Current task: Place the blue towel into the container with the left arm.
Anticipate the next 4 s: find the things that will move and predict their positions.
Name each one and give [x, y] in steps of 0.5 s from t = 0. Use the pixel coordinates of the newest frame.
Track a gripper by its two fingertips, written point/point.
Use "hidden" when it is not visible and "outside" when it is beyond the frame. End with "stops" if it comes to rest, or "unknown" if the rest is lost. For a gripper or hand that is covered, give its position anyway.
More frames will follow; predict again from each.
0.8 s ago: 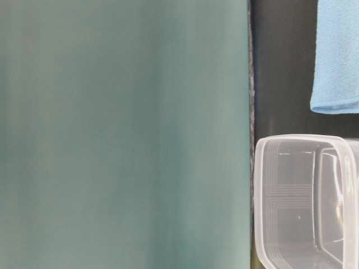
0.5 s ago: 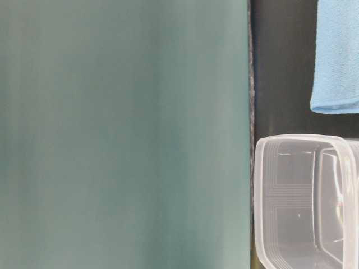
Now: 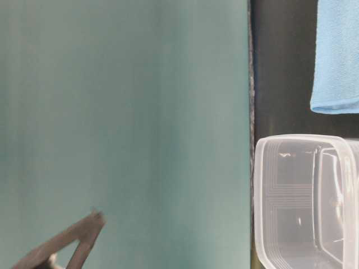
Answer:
blue towel: [338, 56] [338, 56] [338, 56] [327, 63] [264, 104] [202, 144] [176, 182] [221, 200] [283, 206]
black robot gripper: [103, 217]/[96, 212] [194, 127]/[189, 119] [268, 54]/[264, 43] outside outside outside [153, 180]/[151, 179] [199, 203]/[196, 202] [228, 209]/[217, 202]

